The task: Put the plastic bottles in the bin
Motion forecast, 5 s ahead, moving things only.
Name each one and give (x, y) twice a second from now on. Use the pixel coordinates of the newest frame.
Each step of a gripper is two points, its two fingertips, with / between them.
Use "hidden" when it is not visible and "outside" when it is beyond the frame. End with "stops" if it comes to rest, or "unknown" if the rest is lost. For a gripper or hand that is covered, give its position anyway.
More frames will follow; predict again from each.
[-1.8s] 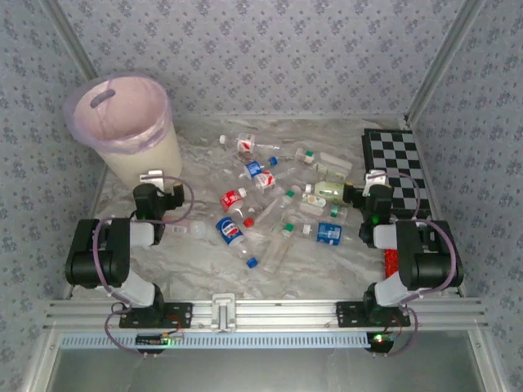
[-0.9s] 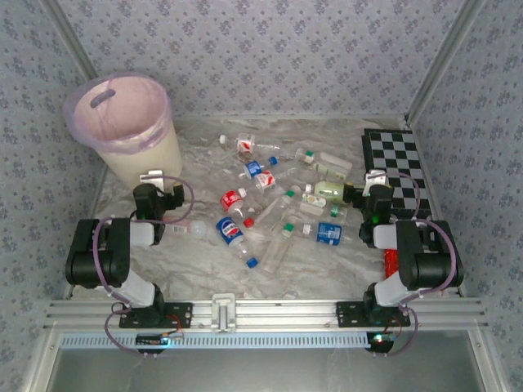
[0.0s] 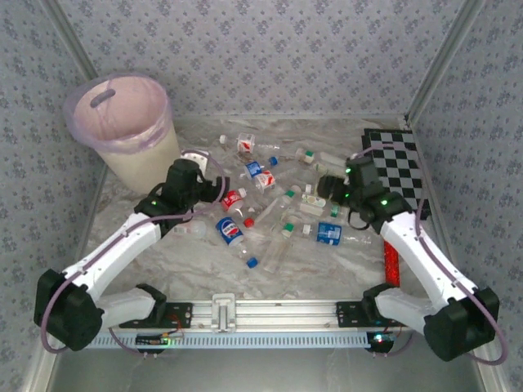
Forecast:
clear square bottle with green neck: (278, 247) (278, 247) (278, 247) (291, 229) (300, 213) (283, 196) (210, 133) (150, 87) (141, 107) (136, 119) hidden
robot's left gripper: (192, 174)/(222, 178) (223, 198)/(246, 204) (227, 202)/(250, 208) (244, 201)/(264, 208) (287, 204)/(304, 209) (292, 199)/(302, 201) (248, 135)/(261, 138) (122, 80)/(140, 74) (107, 94)/(123, 89) (131, 134)/(147, 131) (125, 136)/(154, 132)
robot's right gripper: (325, 184)/(349, 191) (286, 229)/(303, 237) (282, 227)/(297, 236) (293, 202)/(302, 207) (294, 186)/(302, 189) (290, 180)/(301, 184) (326, 157)/(351, 168) (328, 185)/(354, 194) (331, 191)/(358, 200) (335, 193)/(362, 202) (342, 197)/(371, 207)

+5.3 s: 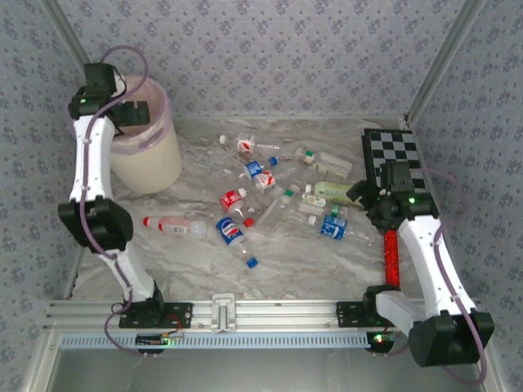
blue-label bottle with white cap: (342, 230) (342, 230) (342, 228) (341, 224) (330, 209) (300, 197) (294, 195) (279, 177) (204, 104) (119, 83) (129, 113)
robot's left gripper: (108, 118)/(141, 116) (161, 111)/(197, 125) (219, 173)/(245, 187) (232, 171)/(257, 183) (254, 173)/(276, 183) (281, 191)/(297, 198) (288, 189)/(297, 193) (280, 182)/(289, 186) (191, 97)/(203, 98) (98, 72)/(110, 68) (123, 121)/(134, 118)
robot's right gripper: (353, 196)/(373, 218) (354, 226)/(363, 253) (357, 216)/(364, 244) (357, 213)/(363, 231) (344, 196)/(349, 205) (303, 172)/(310, 175) (296, 173)/(303, 175) (309, 161)/(329, 169) (312, 176)/(333, 185) (317, 191)/(341, 198) (329, 198)/(355, 205)

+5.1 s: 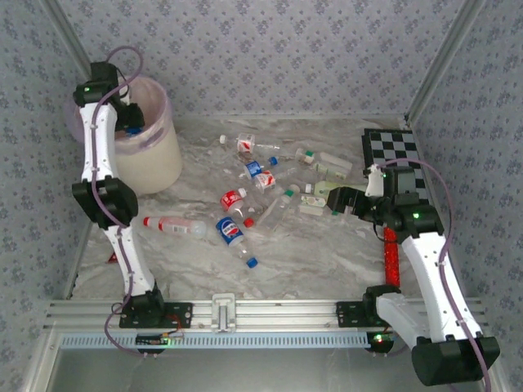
small white-label bottle with green neck: (322, 207) (322, 207) (322, 207) (322, 207) (322, 207) (323, 208) (326, 210) (330, 205) (321, 200) (312, 195) (290, 176)
robot's left gripper: (127, 126)/(137, 124) (144, 150)/(153, 149) (140, 155)/(166, 152) (116, 120)/(149, 120) (129, 122)/(167, 128) (225, 180)/(250, 193) (237, 180)/(263, 193) (268, 177)/(289, 186) (292, 190)/(310, 200) (301, 194)/(311, 200) (283, 184)/(293, 188)
robot's right gripper: (330, 199)/(355, 206) (333, 199)/(359, 208) (353, 197)/(376, 216) (356, 197)/(364, 226) (341, 199)/(347, 225) (335, 197)/(340, 220) (338, 203)/(341, 213) (338, 185)/(345, 191) (316, 177)/(322, 180) (310, 173)/(316, 175) (316, 169)/(336, 173)

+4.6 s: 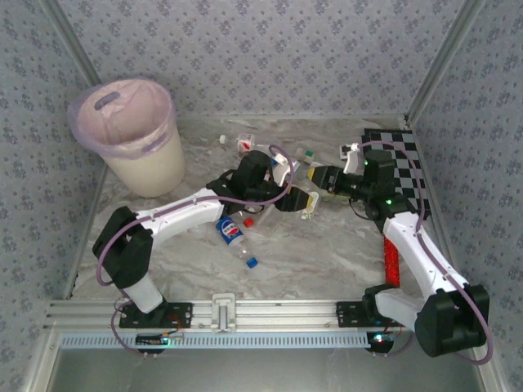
small white-label bottle with green neck: (311, 194) (284, 171) (171, 89) hidden hidden hidden hidden hidden hidden hidden hidden
yellow-green bottle with white cap: (341, 189) (341, 189) (341, 189) (341, 189) (341, 189) (341, 189) (341, 189) (341, 189) (331, 192) (318, 196) (306, 199)
robot's left gripper: (301, 194)/(311, 199) (275, 172)/(285, 176) (161, 97)/(176, 97) (114, 118)/(128, 114) (133, 146)/(146, 145) (131, 152)/(156, 151) (120, 122)/(151, 124) (147, 122)/(183, 130) (225, 195)/(252, 207) (249, 185)/(273, 193) (280, 196)/(300, 203)
robot's right gripper: (310, 173)/(315, 174) (318, 170)/(339, 174) (323, 177)/(346, 183) (328, 182)/(353, 189) (329, 187)/(353, 197) (334, 190)/(357, 203) (354, 190)/(369, 215) (358, 182)/(363, 208) (356, 182)/(359, 200) (358, 172)/(366, 184) (311, 175)/(321, 176)

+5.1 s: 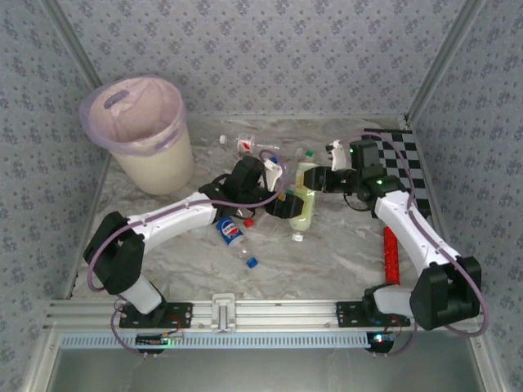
yellow-green bottle with white cap: (303, 200) (299, 199) (288, 189) (243, 143) (128, 73) (126, 96) (145, 121) (145, 127) stops
robot's left gripper: (284, 198)/(303, 205) (294, 195)/(302, 198) (287, 189)/(294, 193) (247, 133)/(256, 136) (123, 78)/(136, 76) (118, 93)/(128, 92) (146, 137)/(155, 136) (142, 138)/(168, 137) (120, 105)/(154, 107) (164, 130)/(199, 140) (227, 173)/(256, 184)
robot's right gripper: (303, 178)/(313, 178) (293, 179)/(302, 179) (301, 172)/(319, 171) (314, 170)/(336, 170) (313, 173)/(335, 174) (316, 181)/(339, 180) (316, 180)/(338, 182) (322, 180)/(346, 183) (344, 164)/(360, 189) (343, 161)/(348, 189) (339, 153)/(340, 179)

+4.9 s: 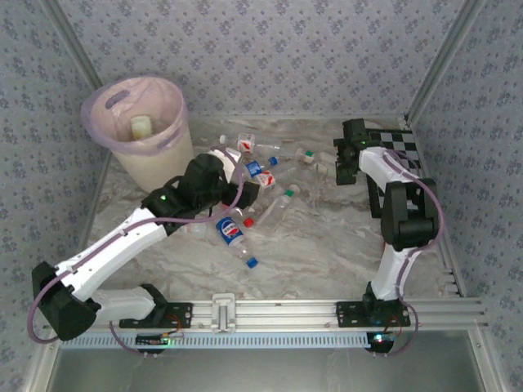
clear square bottle with green neck and pale label: (326, 163) (329, 163) (331, 163) (330, 165) (313, 175) (297, 184) (264, 154) (227, 115) (169, 81) (147, 98) (145, 120)
robot's left gripper: (225, 172)/(253, 184) (222, 169)/(252, 179) (225, 168)/(255, 179) (262, 165)/(287, 174) (286, 181)/(304, 189) (290, 180)/(306, 187) (292, 180)/(302, 185) (274, 149)/(285, 154) (158, 76)/(173, 76) (124, 86)/(139, 83) (142, 132)/(154, 129)
robot's right gripper: (339, 150)/(341, 177) (342, 156)/(343, 175) (354, 146)/(355, 158) (339, 157)/(347, 166) (318, 169)/(327, 174) (304, 170)/(311, 174) (301, 167)/(314, 174) (315, 158)/(338, 169) (308, 167)/(332, 177) (298, 185)/(322, 184) (308, 183)/(334, 182)

